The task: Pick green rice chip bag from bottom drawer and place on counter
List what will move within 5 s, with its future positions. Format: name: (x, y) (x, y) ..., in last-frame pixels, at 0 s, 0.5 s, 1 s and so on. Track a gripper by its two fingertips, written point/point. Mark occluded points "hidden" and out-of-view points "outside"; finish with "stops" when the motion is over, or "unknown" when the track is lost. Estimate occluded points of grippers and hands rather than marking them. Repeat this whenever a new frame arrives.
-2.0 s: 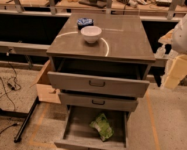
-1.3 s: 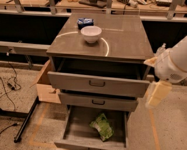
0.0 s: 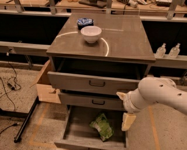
robot gripper with yellow fingers: (117, 93)/(124, 130) (117, 103)/(121, 139) (116, 113)/(116, 146) (116, 118)/(111, 149) (116, 117)/(109, 145) (117, 118)/(108, 142) (117, 119)/(106, 140) (115, 120)/(103, 139) (113, 121)/(101, 138) (109, 123)/(101, 135) (109, 123)/(104, 132)

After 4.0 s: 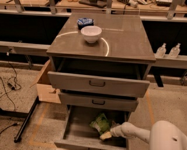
green rice chip bag: (102, 127) (102, 126) (103, 124) (106, 127) (108, 130) (110, 126) (114, 116) (113, 115) (114, 109) (117, 102) (119, 84)
robot gripper with yellow fingers: (113, 121)/(101, 138) (109, 123)/(101, 135) (109, 123)/(104, 132) (111, 124)/(107, 133) (113, 125)/(111, 134) (116, 121)/(114, 131) (122, 112)/(120, 123) (121, 111)/(119, 122) (124, 105)/(121, 118) (129, 98)/(125, 111) (132, 81)/(127, 94)

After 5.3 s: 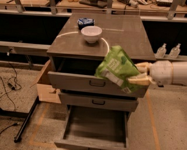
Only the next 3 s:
green rice chip bag: (119, 70) (116, 50) (113, 30) (116, 24) (120, 24) (121, 30) (123, 36)
robot gripper with yellow fingers: (133, 66)/(127, 80) (129, 46)/(123, 59) (124, 26)/(119, 39) (126, 21)/(120, 33) (129, 20)/(124, 32) (131, 23)/(124, 38) (136, 21)/(123, 48)

